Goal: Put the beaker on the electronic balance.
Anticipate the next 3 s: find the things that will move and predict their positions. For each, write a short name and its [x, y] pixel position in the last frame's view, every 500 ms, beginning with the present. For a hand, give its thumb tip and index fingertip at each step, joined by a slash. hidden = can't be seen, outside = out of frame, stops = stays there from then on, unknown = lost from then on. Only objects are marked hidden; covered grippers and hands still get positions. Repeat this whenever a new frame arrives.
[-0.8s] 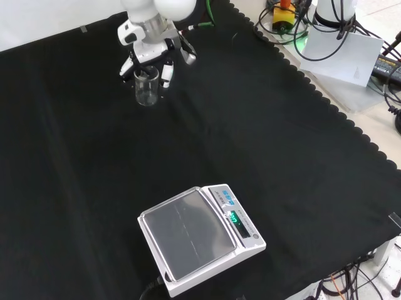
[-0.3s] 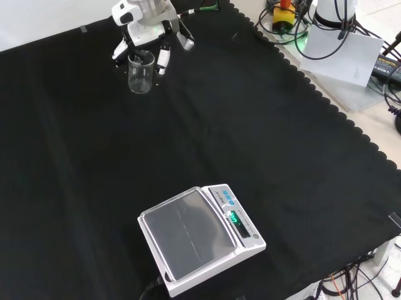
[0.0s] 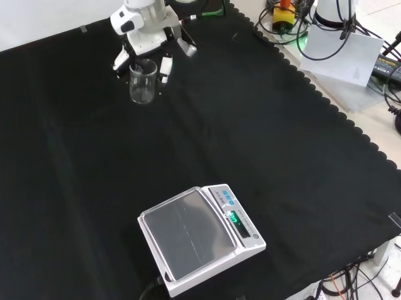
clear glass beaker: [143, 81] [153, 122] [175, 170] [194, 202] [199, 211] [199, 212] [195, 212]
five-fingered robot hand: [159, 84]/[127, 77] [172, 125]/[136, 118] [194, 171]/[156, 172] [213, 200]/[177, 209] [218, 209]/[182, 221] [227, 213]/[157, 234] [221, 210]/[147, 225]

